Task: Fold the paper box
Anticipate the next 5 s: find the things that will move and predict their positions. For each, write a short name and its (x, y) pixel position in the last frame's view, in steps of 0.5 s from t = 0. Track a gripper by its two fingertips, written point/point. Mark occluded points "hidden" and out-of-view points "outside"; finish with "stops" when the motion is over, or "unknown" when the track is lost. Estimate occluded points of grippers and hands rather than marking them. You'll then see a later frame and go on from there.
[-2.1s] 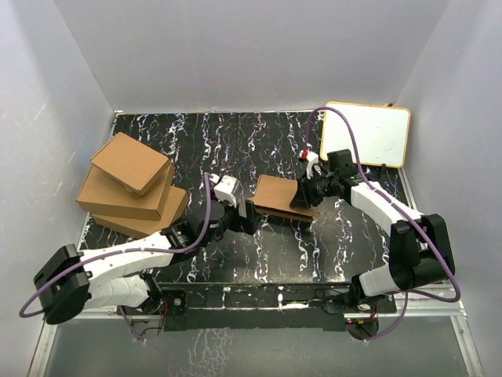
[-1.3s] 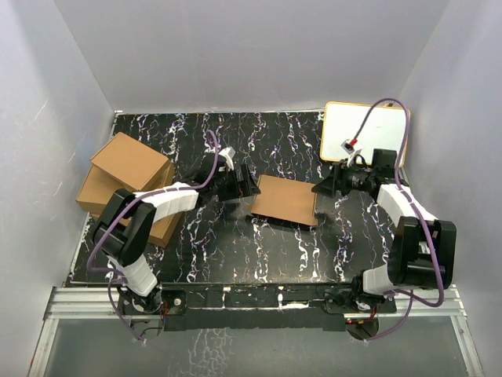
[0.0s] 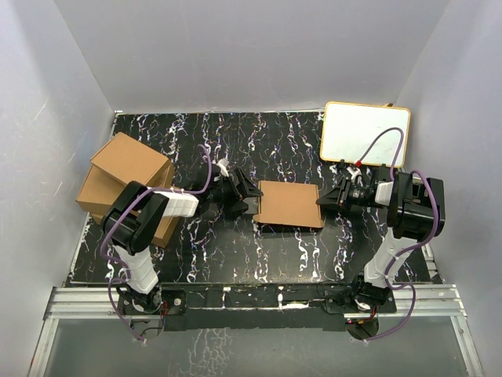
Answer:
brown cardboard box: (289, 205) (290, 204) (289, 198) (286, 191) (284, 188) (282, 187) (282, 187) (285, 167) (291, 171) (288, 183) (288, 182)
robot's left gripper: (249, 206)/(263, 194) (264, 208)/(270, 202) (265, 201)/(269, 195) (263, 193)/(267, 185) (263, 192)/(266, 185) (263, 192)/(266, 184) (260, 190)/(268, 166) (238, 167)/(252, 151) (242, 198)/(253, 198) (256, 193)/(261, 189) (271, 191)/(273, 185)
robot's right gripper: (317, 202)/(319, 204) (318, 202)/(319, 204) (323, 189)/(327, 191) (303, 200)/(308, 172) (280, 215)/(280, 188) (276, 200)/(278, 185) (276, 193)/(278, 184) (278, 168)/(282, 160) (294, 161)/(297, 160) (292, 165)/(293, 168) (292, 165)/(292, 169)

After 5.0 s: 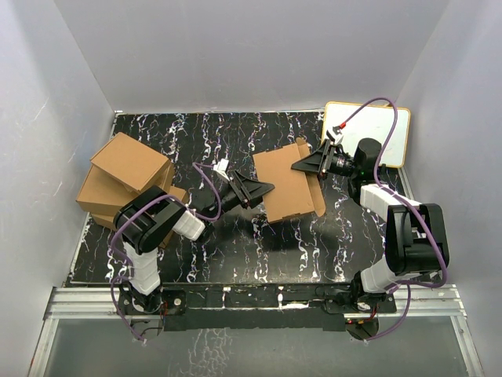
brown cardboard box: (288, 182) (289, 181) (273, 179) (265, 194) stops
robot's left gripper: (272, 191)/(273, 185) (275, 186)/(275, 183) (261, 184)/(260, 181) (253, 193)/(252, 190) (253, 198)/(254, 194) (254, 197)/(255, 193) stops
robot's right gripper: (292, 165)/(292, 168) (293, 165)/(293, 168) (303, 168)/(306, 173) (315, 195)/(322, 173) (304, 241)/(300, 216) (297, 237)/(294, 221) (293, 231)/(290, 221) (291, 228)/(290, 225) (289, 229)/(289, 227) stops

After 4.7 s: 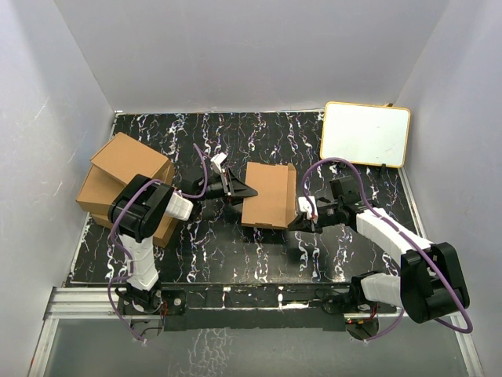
brown cardboard box: (268, 196) (268, 196) (268, 198) (266, 199) (264, 201) (262, 204) (262, 203) (263, 204) (264, 208) (266, 212) (266, 214)
robot's left gripper: (257, 196)/(258, 193) (256, 197)/(257, 193) (256, 200)/(257, 196) (254, 196)/(257, 193) (251, 201)/(255, 199) (249, 203)/(253, 202) (249, 201)/(253, 200) (251, 201)/(255, 201) (253, 202)/(255, 203) (254, 205)/(256, 205) (255, 208)/(257, 208)
robot's right gripper: (288, 228)/(287, 227) (287, 229)/(287, 228) (287, 230)/(287, 229) (285, 228)/(285, 227) (280, 234)/(280, 233) (280, 236)/(279, 235) (294, 217)/(295, 208) (295, 192)/(298, 176) (310, 187)/(316, 175) (311, 202)/(317, 188) (304, 198)/(309, 188)

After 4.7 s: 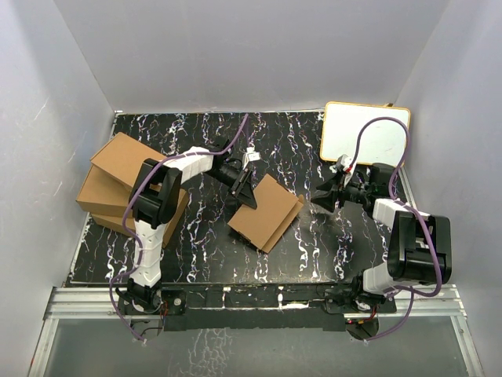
robot's right gripper: (310, 198)/(315, 187) (304, 195)/(308, 188) (302, 197)/(305, 192) (301, 201)/(302, 198) (301, 201)/(301, 200) (301, 204)/(302, 203) (301, 204)/(301, 203) (301, 205)/(302, 204) (301, 205)/(301, 204) (301, 204)/(301, 203) (302, 200)/(302, 199)

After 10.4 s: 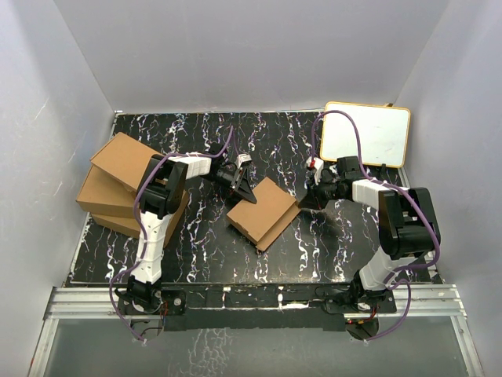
brown cardboard box: (264, 214) (264, 214) (262, 212) (262, 211) (263, 211) (264, 208) (265, 208) (266, 206) (270, 204) (269, 204) (265, 205)
robot's left gripper: (253, 205)/(255, 202) (253, 205)/(255, 202) (252, 205)/(254, 202) (252, 203)/(254, 200) (252, 204)/(254, 201) (254, 199)/(257, 196) (255, 200)/(258, 198) (256, 198)/(260, 197) (262, 195)/(268, 196) (257, 197)/(263, 197) (250, 200)/(256, 198)
robot's right gripper: (299, 205)/(299, 204) (298, 204)/(299, 204) (297, 202)/(297, 201) (296, 201)/(296, 200) (294, 200)/(295, 199) (297, 198)/(297, 197) (296, 198)/(297, 197) (309, 192)/(311, 190) (308, 195)/(309, 193) (307, 198)/(310, 192) (296, 238)/(292, 219)

